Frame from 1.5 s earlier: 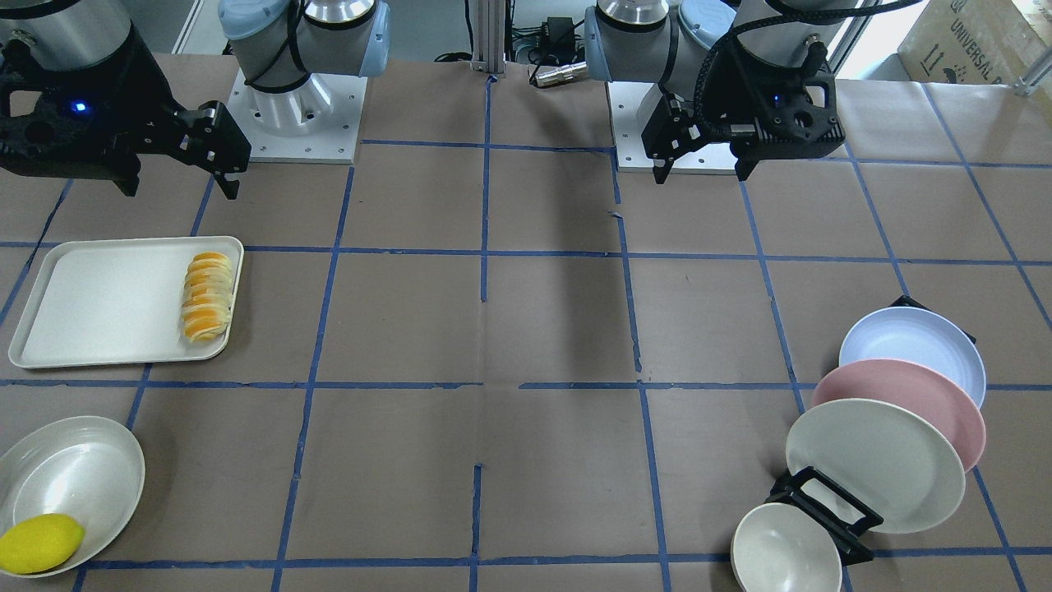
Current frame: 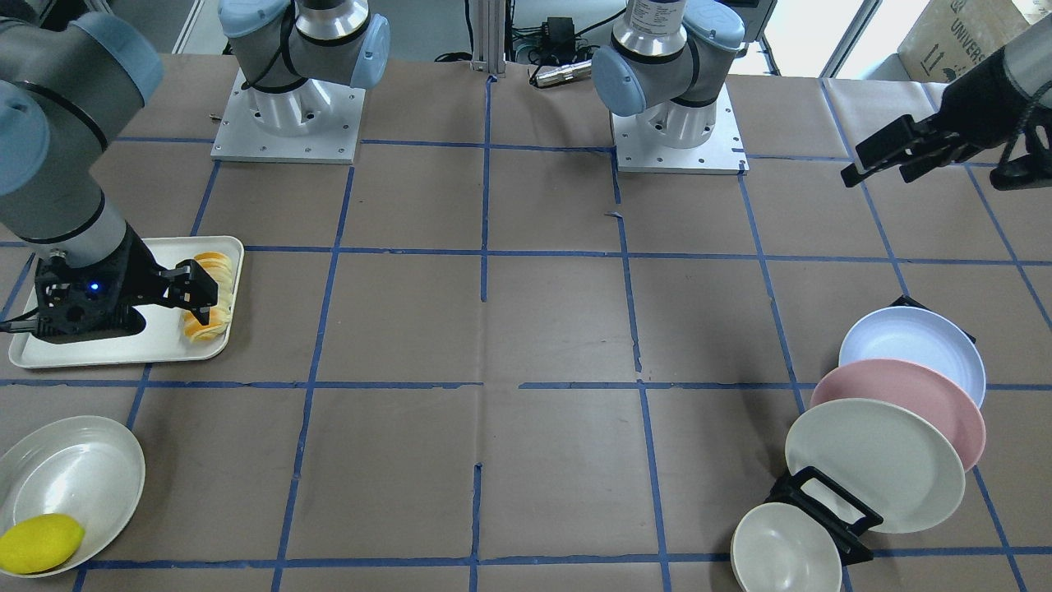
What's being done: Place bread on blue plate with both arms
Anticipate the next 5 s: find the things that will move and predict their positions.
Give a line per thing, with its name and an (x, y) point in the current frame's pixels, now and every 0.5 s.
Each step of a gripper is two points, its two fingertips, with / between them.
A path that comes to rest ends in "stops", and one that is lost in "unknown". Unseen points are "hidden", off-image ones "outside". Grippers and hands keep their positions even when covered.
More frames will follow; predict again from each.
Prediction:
striped bread roll: (207, 296) (207, 296) (207, 296) (207, 296) (207, 296) (199, 290) (173, 270) (119, 215) (82, 187) (95, 180) (142, 178)
blue plate: (912, 360) (912, 360) (912, 360) (912, 360) (912, 360) (912, 359) (911, 354) (941, 338) (958, 287) (888, 264) (751, 274)
robot's left gripper: (898, 179)/(845, 184) (968, 215)/(929, 216) (1015, 313)/(985, 313) (995, 368)/(965, 365) (973, 381)/(945, 376) (961, 380)/(941, 376) (955, 375)/(951, 375) (991, 354)/(987, 354) (1020, 293)/(1016, 292) (995, 220)/(990, 219) (853, 197)/(847, 195)
robot's right gripper: (206, 318)/(129, 327) (227, 304)/(163, 316) (235, 293)/(176, 306) (232, 292)/(174, 304) (229, 299)/(185, 309) (205, 307)/(196, 309) (179, 278)/(171, 280) (124, 222)/(115, 223) (79, 193)/(69, 194) (108, 193)/(98, 193) (192, 183)/(182, 183)

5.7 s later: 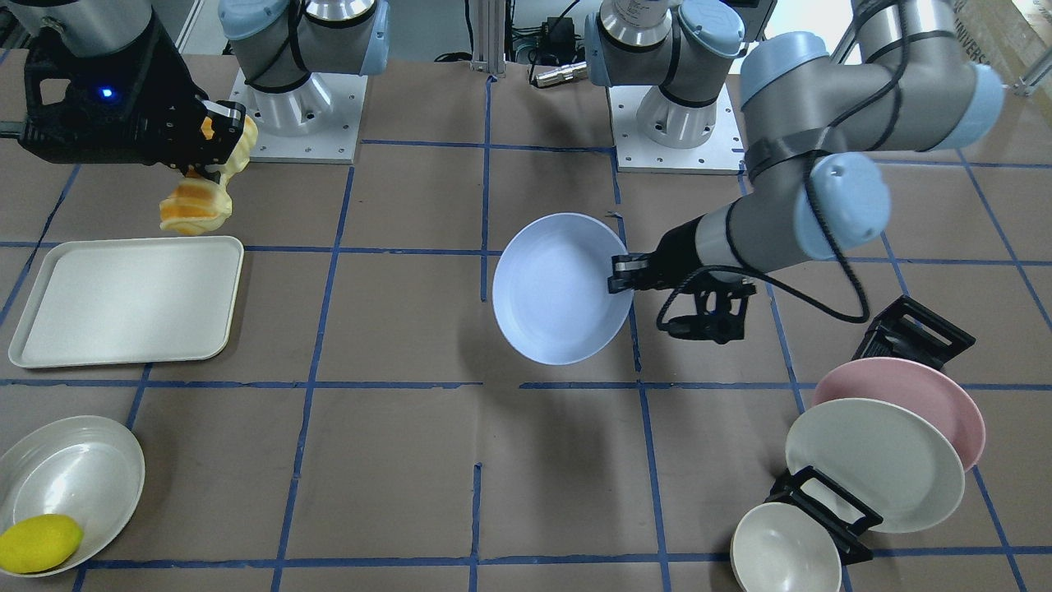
striped bread roll: (207, 176) (214, 189) (222, 202) (235, 219) (311, 279) (387, 338) (450, 388) stops
blue plate: (562, 288) (526, 326) (490, 364) (457, 400) stops
robot's left gripper: (617, 287)/(611, 287) (538, 339)/(532, 339) (518, 386)/(512, 386) (532, 381)/(504, 382) (608, 334)/(557, 332) (700, 238)/(640, 235) (742, 204)/(670, 199) (752, 227)/(671, 223) (750, 223)/(671, 217) (750, 228)/(671, 222) (748, 234)/(670, 229)
robot's right gripper: (215, 185)/(205, 185) (216, 186)/(206, 186) (218, 188)/(209, 188) (242, 233)/(233, 233) (357, 326)/(349, 326) (428, 385)/(421, 385) (448, 393)/(442, 393) (466, 387)/(452, 387) (490, 388)/(430, 389) (434, 408)/(357, 407) (249, 381)/(157, 364)

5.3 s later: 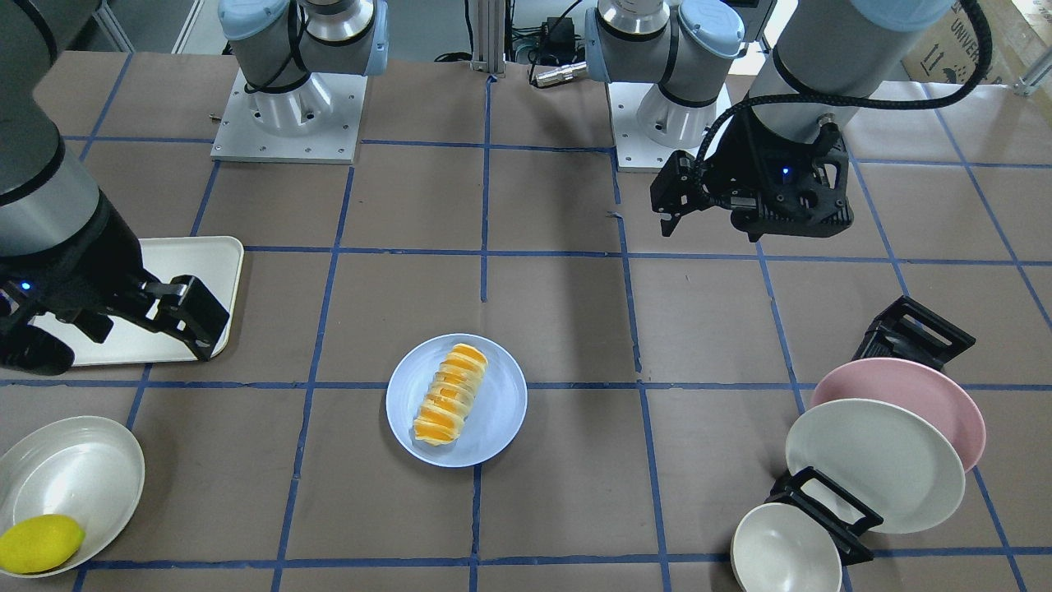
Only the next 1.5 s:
robot's right gripper: (210, 353)/(115, 335) (251, 234)/(165, 227) (260, 197)/(178, 189) (268, 198)/(180, 194)

